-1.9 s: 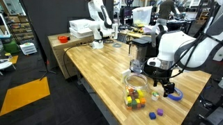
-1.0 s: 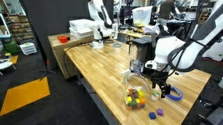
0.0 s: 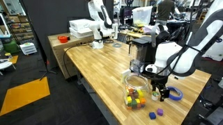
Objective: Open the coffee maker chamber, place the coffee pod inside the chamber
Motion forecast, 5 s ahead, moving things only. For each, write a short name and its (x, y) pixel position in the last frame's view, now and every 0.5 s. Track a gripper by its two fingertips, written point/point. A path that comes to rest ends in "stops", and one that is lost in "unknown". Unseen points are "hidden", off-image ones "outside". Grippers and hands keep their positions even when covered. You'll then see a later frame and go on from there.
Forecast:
white coffee pod with green lid: (155, 96) (155, 96) (155, 96) (158, 90) (160, 86) (162, 83) (163, 80) (164, 67) (165, 62) (165, 61) (166, 60)
black robot gripper: (154, 92)/(162, 101) (154, 93)/(159, 99) (154, 93)/(159, 99) (157, 87)/(162, 94) (159, 83)/(164, 90) (161, 80)/(166, 87) (162, 76)/(168, 83) (163, 63)/(169, 70) (164, 59)/(170, 65) (164, 58)/(170, 65) (165, 57)/(171, 63)

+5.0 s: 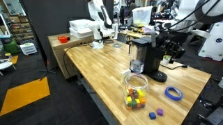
white coffee pod with green lid: (166, 60) (168, 56) (168, 53) (168, 53) (168, 46) (170, 44) (170, 44) (169, 46) (168, 48) stops
black robot gripper: (165, 57)/(171, 63) (167, 53)/(173, 59) (166, 50)/(172, 56) (166, 50)/(172, 56) (167, 43)/(172, 49) (169, 41)/(174, 46) (169, 42)/(174, 46) (168, 43)/(173, 48) stops

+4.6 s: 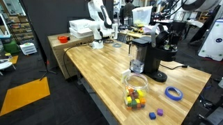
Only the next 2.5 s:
black robot gripper: (167, 45)/(171, 50) (167, 43)/(172, 48) (168, 41)/(174, 47) (169, 38)/(176, 44) (169, 39)/(175, 45) (169, 40)/(174, 45)

